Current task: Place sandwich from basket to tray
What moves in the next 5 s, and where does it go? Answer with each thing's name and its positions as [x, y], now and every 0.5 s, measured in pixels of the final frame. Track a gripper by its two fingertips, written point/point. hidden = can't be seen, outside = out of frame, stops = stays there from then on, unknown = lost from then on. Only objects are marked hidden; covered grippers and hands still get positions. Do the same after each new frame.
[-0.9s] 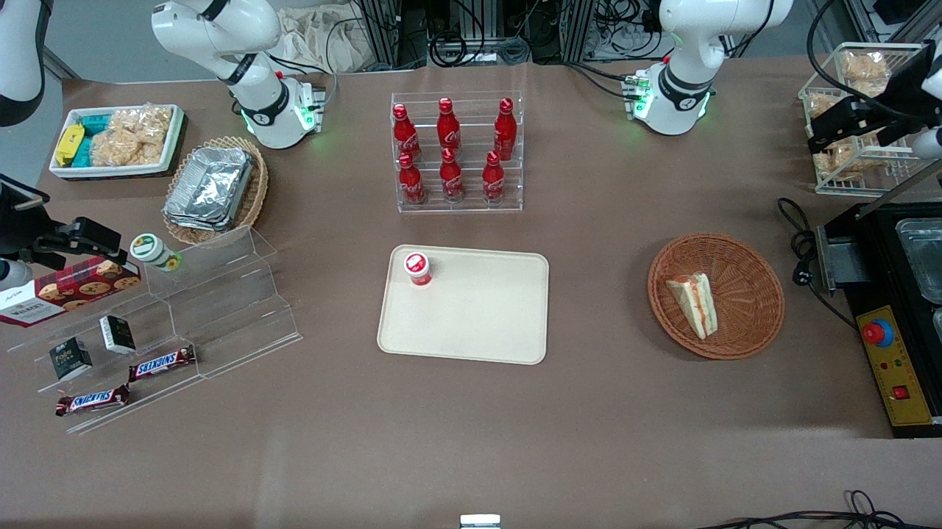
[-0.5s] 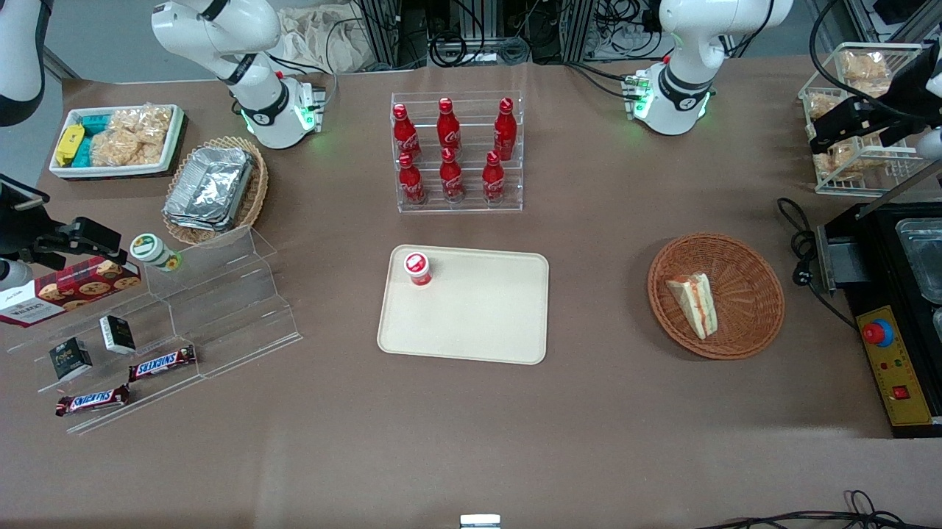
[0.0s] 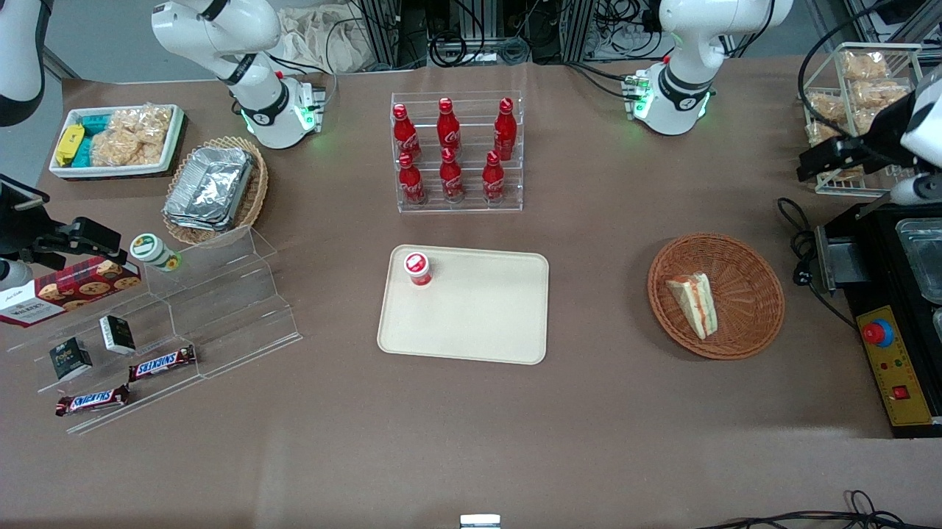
wrapped triangular sandwich: [693, 304] [693, 304] [693, 304] [693, 304] [695, 304] [720, 298] [735, 257] [684, 174] [581, 194] [536, 281] hidden
gripper: [804, 182]/[862, 174] [760, 244]/[809, 229] [706, 291]/[749, 274] [683, 310]/[721, 293] [682, 306]/[710, 294] [700, 305]/[718, 297] [736, 259]/[761, 251] [677, 140]/[707, 134] [544, 181]/[567, 174] [513, 281]/[531, 275] [508, 298]/[524, 293]

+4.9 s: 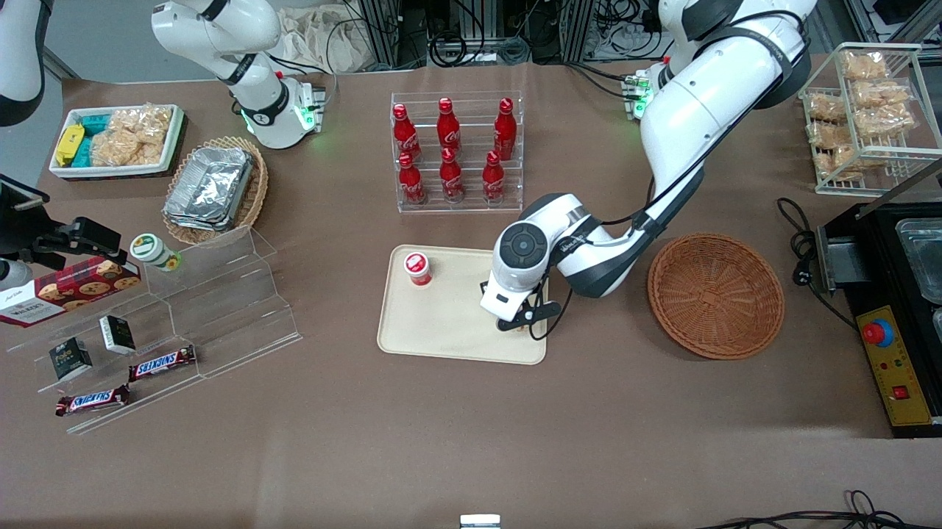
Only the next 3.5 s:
gripper: [506, 296]/[522, 291] [500, 303]/[529, 292] [519, 298]/[559, 275] [589, 261]/[632, 231] [650, 265]/[698, 238] [720, 260]/[774, 240] [781, 235]/[842, 225] unknown

